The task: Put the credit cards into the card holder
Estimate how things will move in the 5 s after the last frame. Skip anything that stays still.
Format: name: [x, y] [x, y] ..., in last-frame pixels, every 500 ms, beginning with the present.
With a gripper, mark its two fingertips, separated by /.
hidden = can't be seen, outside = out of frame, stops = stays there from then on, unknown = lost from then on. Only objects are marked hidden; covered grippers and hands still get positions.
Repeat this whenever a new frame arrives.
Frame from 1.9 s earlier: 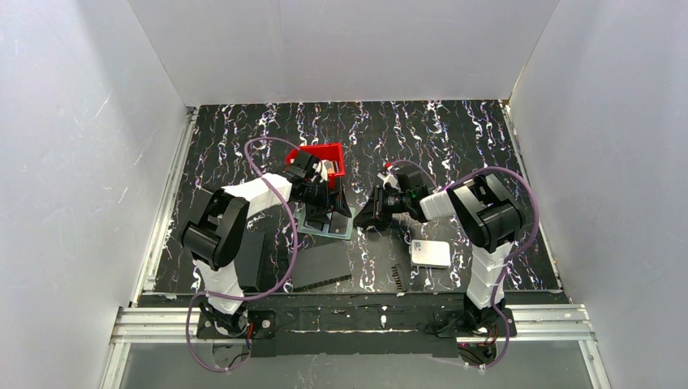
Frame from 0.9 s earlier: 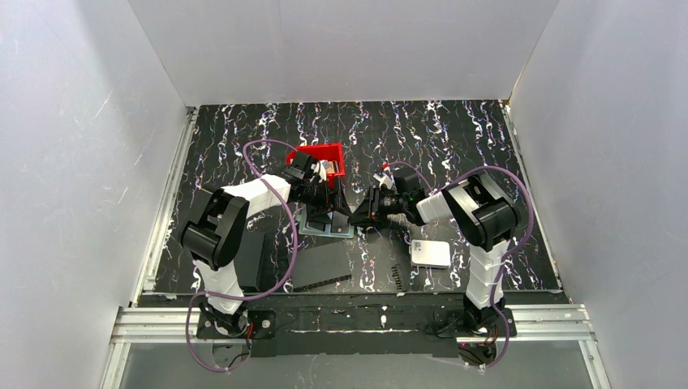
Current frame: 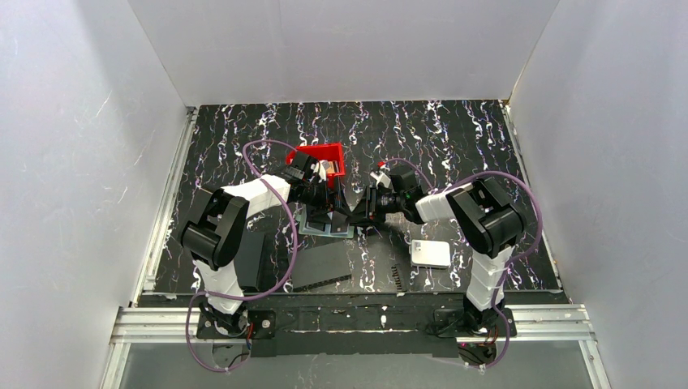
pale green card holder: [326, 221] [325, 221] [324, 221] [323, 220] [323, 219] [322, 219] [322, 220] [321, 220] [337, 218] stops
black credit card: [339, 221] [337, 220] [336, 218] [333, 215] [329, 211] [327, 211] hidden hidden hidden hidden hidden
robot's left gripper: [333, 221]/[351, 214] [333, 221]/[351, 214] [333, 221]/[351, 214] [330, 218]/[349, 208] [310, 206]/[328, 197] [308, 210]/[326, 202] [312, 216]/[326, 209] [309, 217]/[323, 211] [304, 221]/[316, 218] [306, 226]/[322, 223] [300, 218]/[322, 212]
robot's right gripper: [346, 220]/[349, 222] [347, 222]/[348, 223] [344, 221]/[345, 222] [338, 219]/[338, 219] [334, 215]/[338, 219] [326, 215]/[329, 217] [328, 218]/[330, 219] [323, 218]/[323, 218] [336, 220]/[336, 220] [357, 214]/[362, 215] [335, 207]/[343, 208]

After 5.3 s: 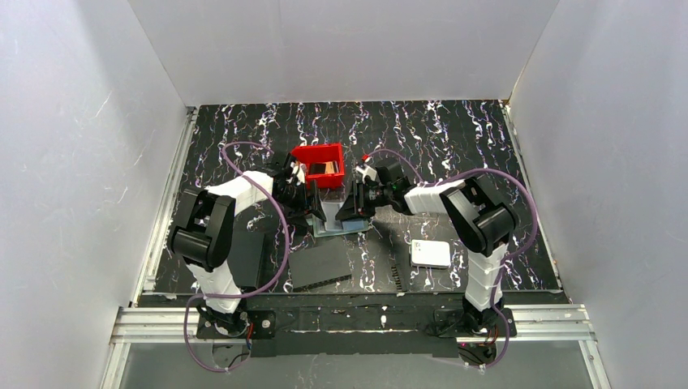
robot's left gripper: [309, 225]/[325, 219] [311, 225]/[320, 222] [304, 204]/[322, 197] [279, 163]/[303, 155] [280, 165]/[306, 164] [279, 174]/[303, 174] [274, 173]/[299, 175] [273, 175]/[297, 176] [276, 172]/[292, 173] [275, 176]/[299, 174] [277, 180]/[298, 180]
robot's right gripper: [336, 217]/[340, 218] [330, 217]/[336, 219] [317, 169]/[332, 169] [323, 154]/[344, 152] [335, 167]/[348, 164] [337, 168]/[344, 167] [340, 166]/[342, 166] stops

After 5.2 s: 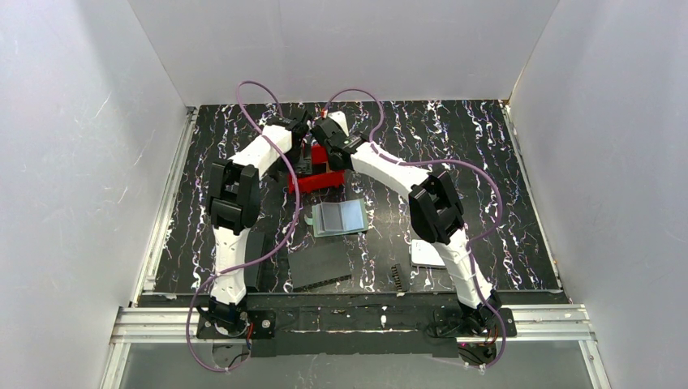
gold credit card with black stripe: hidden hidden hidden hidden hidden hidden hidden [290, 170] [289, 170] [283, 147] [292, 123]
robot's left gripper: [277, 180]/[299, 180] [281, 178]/[294, 178] [283, 175]/[292, 175] [284, 174]/[289, 174] [283, 172]/[288, 172] [283, 169]/[288, 169] [285, 170]/[289, 170] [283, 171]/[286, 171] [283, 166]/[285, 166] [275, 133]/[276, 132] [298, 121]/[299, 121]
robot's right gripper: [342, 164]/[344, 164] [340, 164]/[342, 164] [338, 165]/[340, 165] [337, 166]/[339, 165] [337, 166]/[339, 166] [337, 166]/[339, 166] [337, 166]/[339, 165] [337, 166]/[338, 166] [336, 167]/[337, 166] [325, 163]/[346, 156] [325, 138]/[330, 142]

